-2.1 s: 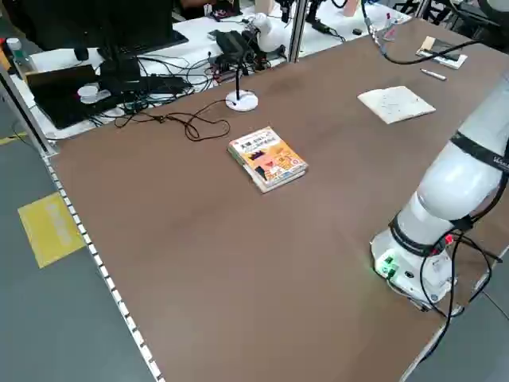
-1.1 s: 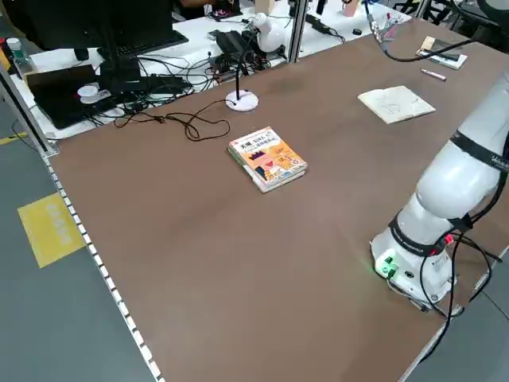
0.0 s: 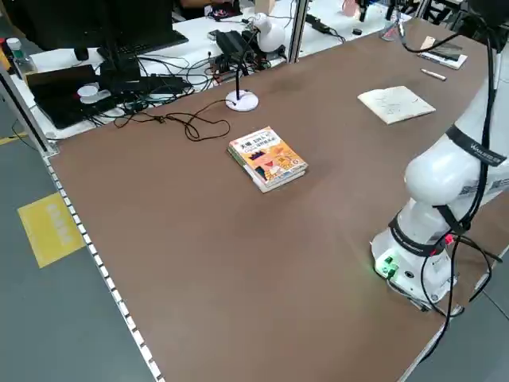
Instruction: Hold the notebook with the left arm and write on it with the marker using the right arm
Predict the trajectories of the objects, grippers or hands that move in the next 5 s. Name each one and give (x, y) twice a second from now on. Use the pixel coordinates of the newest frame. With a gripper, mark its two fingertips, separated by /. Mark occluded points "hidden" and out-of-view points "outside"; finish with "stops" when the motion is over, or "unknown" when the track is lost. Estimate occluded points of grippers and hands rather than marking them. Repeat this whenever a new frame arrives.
left gripper: (362, 21)/(388, 19) (377, 34)/(401, 31) (392, 47)/(415, 44) (392, 57)/(414, 54) (390, 66)/(410, 63) (386, 74)/(406, 70) (381, 80)/(401, 76) (377, 86)/(396, 82) (373, 92)/(392, 88) (371, 97)/(389, 93) (369, 100)/(388, 96)

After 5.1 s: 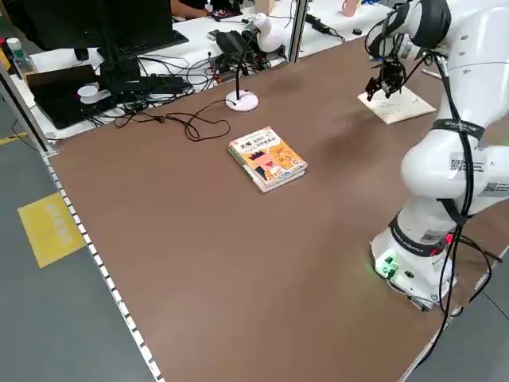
left gripper: (369, 100)/(387, 97) (367, 102)/(385, 99) (366, 105)/(384, 101) (364, 107)/(382, 103) (363, 109)/(380, 105) stops

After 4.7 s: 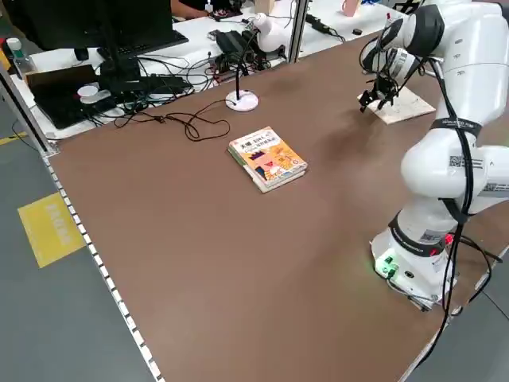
right gripper: outside outside (436, 43)/(450, 34) (434, 51)/(449, 42) (432, 64)/(446, 55) (431, 70)/(444, 61) (429, 75)/(443, 67) (429, 77)/(442, 69) (430, 79)/(442, 71) stops

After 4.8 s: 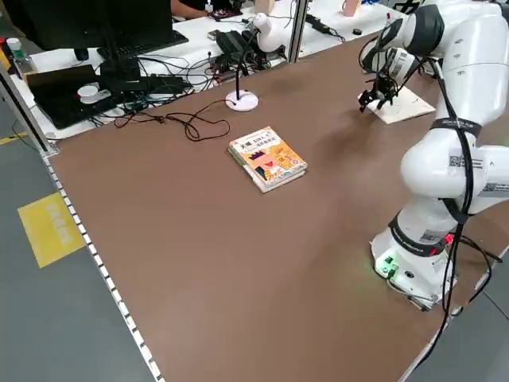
right gripper: (433, 77)/(439, 73) (433, 77)/(438, 74) (434, 77)/(438, 74) (435, 75)/(438, 72) (437, 71)/(440, 68) (438, 67)/(442, 64) (438, 64)/(441, 62) (437, 62)/(440, 60) (433, 65)/(436, 63) (429, 68)/(433, 66) (426, 72)/(429, 72)

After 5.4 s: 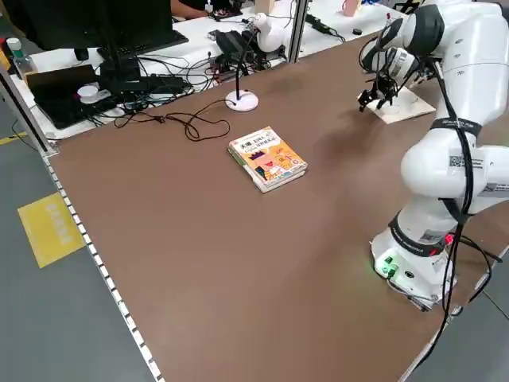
white marker pen: (424, 77) (422, 81) (421, 83) (421, 84) (423, 85) (424, 86) stops
right gripper: (424, 76)/(427, 78) (423, 78)/(426, 80) (422, 80)/(425, 82) (422, 81)/(425, 83) (424, 83)/(427, 85) (425, 84)/(428, 86) stops

